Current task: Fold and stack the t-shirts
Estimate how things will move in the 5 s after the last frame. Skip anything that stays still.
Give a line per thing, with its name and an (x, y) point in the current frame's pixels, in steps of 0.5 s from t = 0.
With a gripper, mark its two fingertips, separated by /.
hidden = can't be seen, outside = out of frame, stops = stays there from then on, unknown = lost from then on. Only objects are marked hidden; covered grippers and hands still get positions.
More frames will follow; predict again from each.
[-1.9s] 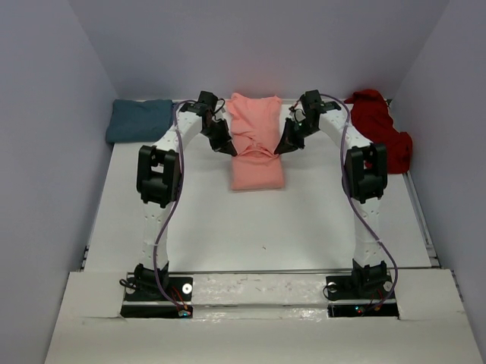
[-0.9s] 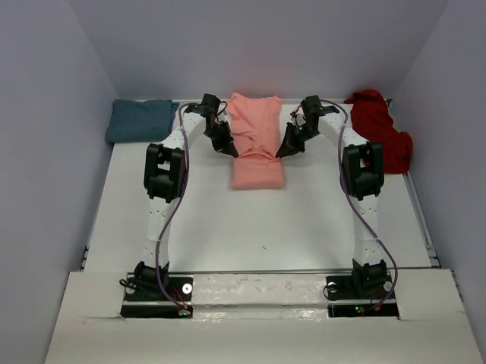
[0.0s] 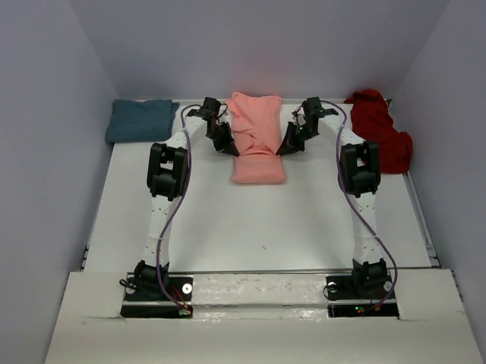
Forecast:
pink t-shirt: (257, 138) (259, 142) (260, 163) (260, 188) (263, 193) stops
robot's left gripper: (238, 154)/(238, 154) (238, 159)/(238, 159) (239, 183)/(239, 183) (233, 212)/(233, 212) (230, 214)/(233, 213) (224, 194)/(243, 190) (221, 180)/(240, 177) (221, 200)/(221, 200) (227, 209)/(227, 209) (236, 198)/(236, 198) (237, 202)/(237, 202)
robot's right gripper: (278, 155)/(278, 155) (280, 164)/(280, 164) (285, 184)/(285, 184) (288, 213)/(288, 213) (289, 217)/(289, 217) (283, 205)/(294, 209) (284, 195)/(294, 197) (296, 221)/(296, 221) (290, 224)/(290, 224) (278, 222)/(278, 222) (276, 226)/(276, 226)

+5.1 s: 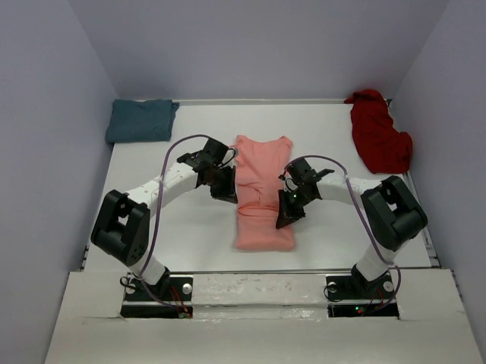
pink t-shirt: (264, 193) (264, 193) (264, 193) (264, 193) (264, 193) (264, 193) (263, 193) (259, 189) (258, 187) stops
robot's left gripper: (237, 202)/(237, 202) (234, 211)/(234, 211) (240, 216)/(240, 216) (241, 214)/(241, 214) (246, 198)/(246, 198) (249, 188)/(249, 188) (244, 209)/(244, 209) (248, 216)/(248, 216) (249, 219)/(249, 219) (251, 222)/(251, 222) (252, 222)/(252, 222)
robot's right gripper: (276, 227)/(276, 227) (275, 226)/(275, 226) (274, 224)/(274, 224) (274, 224)/(274, 224) (274, 224)/(274, 224) (274, 224)/(274, 224) (274, 224)/(274, 224) (268, 220)/(268, 220) (266, 216)/(266, 216) (263, 208)/(263, 208) (260, 199)/(260, 199)

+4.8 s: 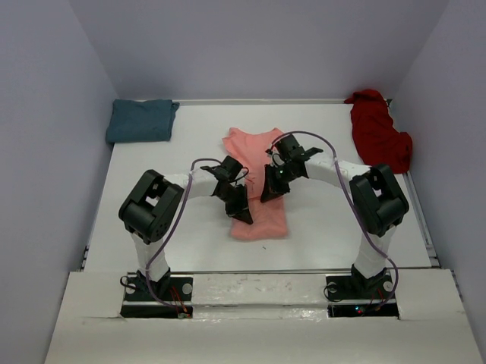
robot's left gripper: (252, 222)/(252, 222) (252, 222)/(252, 222) (252, 222)/(252, 222) (241, 174)/(253, 172) (214, 232)/(228, 226) (220, 239)/(234, 232) (222, 232)/(235, 226) (222, 234)/(235, 227) (228, 234)/(238, 228) (235, 236)/(239, 234) (238, 235)/(238, 235)
robot's right gripper: (261, 201)/(261, 201) (260, 199)/(260, 199) (260, 175)/(260, 175) (261, 168)/(277, 170) (282, 222)/(298, 231) (282, 235)/(294, 246) (282, 231)/(284, 233) stops

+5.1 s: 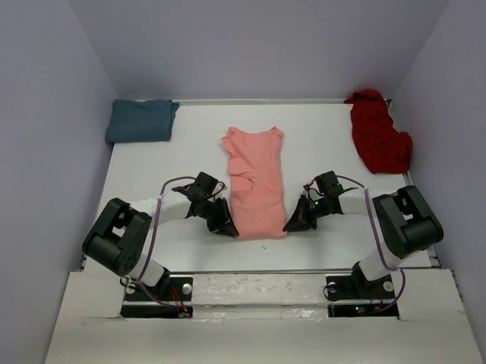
pink t-shirt: (256, 183) (255, 178) (254, 166) (255, 159) (255, 154) (255, 150) (254, 146) (253, 141) (252, 137) (252, 138) (253, 153)
robot's left gripper: (238, 234)/(238, 234) (238, 223)/(239, 223) (237, 187)/(237, 187) (235, 168)/(235, 168) (238, 151)/(238, 151) (233, 139)/(233, 139) (234, 133)/(234, 133) (235, 120)/(235, 120) (235, 127)/(235, 127) (241, 133)/(241, 133) (239, 149)/(239, 149)
robot's right gripper: (283, 230)/(283, 230) (282, 218)/(282, 218) (276, 187)/(276, 187) (278, 167)/(278, 167) (275, 155)/(275, 155) (279, 142)/(279, 142) (277, 135)/(277, 135) (278, 131)/(278, 131) (276, 133)/(276, 133) (276, 142)/(276, 142) (272, 152)/(272, 152)

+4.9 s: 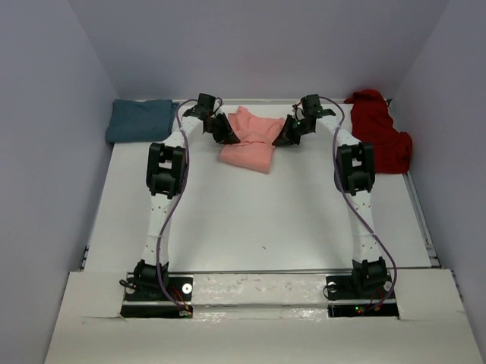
pink t-shirt: (251, 141) (257, 185) (259, 211) (259, 212) (259, 205) (260, 197) (261, 189) (262, 180) (263, 174) (263, 169) (264, 165)
robot's left gripper: (239, 143)/(239, 143) (245, 185)/(245, 185) (234, 223)/(234, 223) (238, 204)/(238, 204) (240, 188)/(240, 188) (239, 170)/(239, 170) (238, 164)/(238, 164) (241, 158)/(241, 158) (241, 154)/(241, 154) (241, 152)/(241, 152) (243, 141)/(243, 141)
robot's right gripper: (274, 147)/(274, 147) (275, 178)/(275, 178) (290, 212)/(290, 212) (290, 207)/(290, 207) (289, 200)/(289, 200) (288, 188)/(288, 188) (289, 181)/(289, 181) (292, 173)/(292, 173) (293, 166)/(293, 166) (292, 166)/(292, 166) (291, 159)/(291, 159)

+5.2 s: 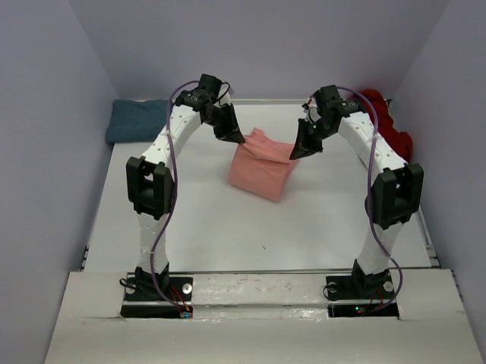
pink t-shirt: (264, 165) (265, 164) (266, 159) (267, 152) (268, 148) (268, 148) (268, 148) (268, 148) (268, 148) (268, 148) (269, 154)
robot's left gripper: (243, 141)/(243, 141) (248, 136)/(248, 136) (254, 140)/(254, 140) (245, 131)/(258, 121) (236, 136)/(251, 126) (233, 130)/(249, 122) (231, 136)/(247, 128) (229, 143)/(245, 135) (233, 145)/(248, 137) (250, 148)/(258, 144) (253, 157)/(255, 156)
robot's right gripper: (292, 159)/(292, 159) (293, 151)/(293, 151) (293, 151)/(293, 151) (285, 136)/(295, 141) (285, 135)/(298, 141) (293, 118)/(308, 125) (298, 139)/(308, 151) (290, 142)/(300, 153) (285, 140)/(295, 151) (288, 144)/(294, 149) (293, 152)/(293, 152)

